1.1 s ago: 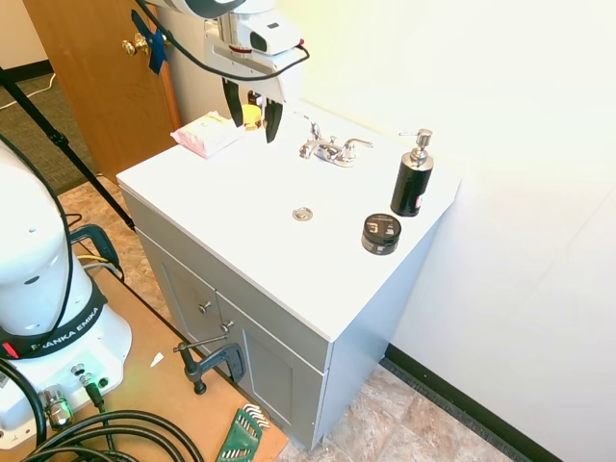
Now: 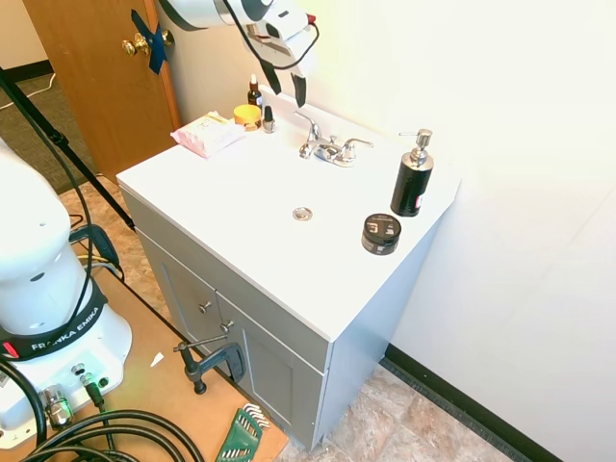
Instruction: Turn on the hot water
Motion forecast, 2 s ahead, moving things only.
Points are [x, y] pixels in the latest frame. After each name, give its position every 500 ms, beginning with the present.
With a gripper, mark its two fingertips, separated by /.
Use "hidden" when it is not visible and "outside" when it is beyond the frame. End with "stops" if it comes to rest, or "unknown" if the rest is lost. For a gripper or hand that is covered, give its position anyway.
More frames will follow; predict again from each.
white robot gripper with black fingers: [278, 94]/[300, 107] [279, 99]/[300, 111] [279, 103]/[300, 115] [278, 107]/[299, 119] [275, 108]/[295, 124]

